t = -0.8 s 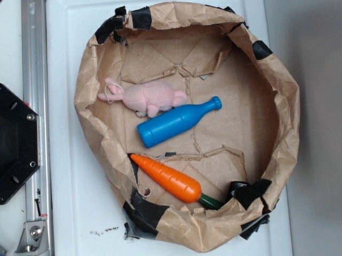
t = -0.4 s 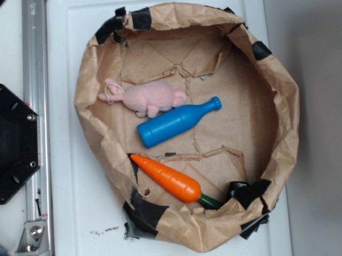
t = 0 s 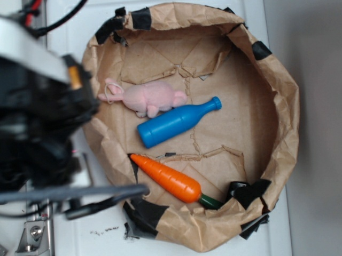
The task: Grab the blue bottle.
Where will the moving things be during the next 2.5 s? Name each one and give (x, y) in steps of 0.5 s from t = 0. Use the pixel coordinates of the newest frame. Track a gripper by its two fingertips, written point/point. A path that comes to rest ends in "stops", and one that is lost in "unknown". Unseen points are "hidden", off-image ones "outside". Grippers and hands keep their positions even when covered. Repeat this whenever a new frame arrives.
blue plastic bottle: (177, 123) (177, 123) (177, 123) (196, 132) (210, 139) (194, 125)
orange toy carrot: (175, 181) (175, 181) (175, 181) (175, 181) (175, 181) (179, 175)
small black block: (237, 193) (237, 193) (237, 193) (238, 192) (239, 191) (240, 179)
black robot gripper: (75, 168)/(61, 125) (165, 144)/(146, 106) (187, 142)/(172, 108) (204, 145)/(193, 119) (215, 153)/(209, 125) (197, 139)/(192, 113)

